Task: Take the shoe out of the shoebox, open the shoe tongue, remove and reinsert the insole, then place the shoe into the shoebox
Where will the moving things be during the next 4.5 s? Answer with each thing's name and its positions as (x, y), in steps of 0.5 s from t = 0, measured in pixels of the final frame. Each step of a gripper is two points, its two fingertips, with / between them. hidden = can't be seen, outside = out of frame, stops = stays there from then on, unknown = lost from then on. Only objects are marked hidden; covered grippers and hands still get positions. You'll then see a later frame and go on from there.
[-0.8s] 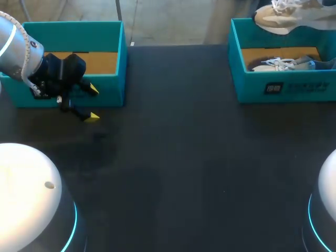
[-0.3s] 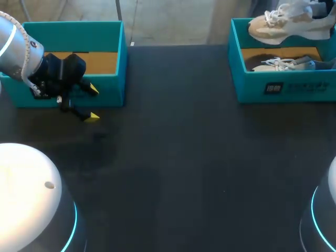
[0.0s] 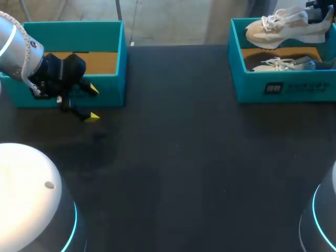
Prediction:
beige sneaker with white laces: (289, 28) (285, 34) (284, 39) (284, 44) (284, 48) stops
robot's left gripper: (96, 96)/(97, 118) (96, 96)/(97, 118) (96, 96)/(97, 118) (96, 96)/(97, 118) (96, 96)/(97, 118) (96, 96)/(97, 118) (96, 96)/(97, 118) (96, 96)/(97, 117) (100, 76)/(113, 89) (95, 69)/(117, 73)
robot's right gripper: (331, 22)/(334, 21) (326, 27)/(329, 26) (324, 32)/(327, 31) (322, 39)/(325, 39) (322, 45)/(325, 45) (319, 45)/(329, 43) (318, 40)/(330, 38) (318, 41)/(335, 40) (323, 48)/outside (323, 52)/outside

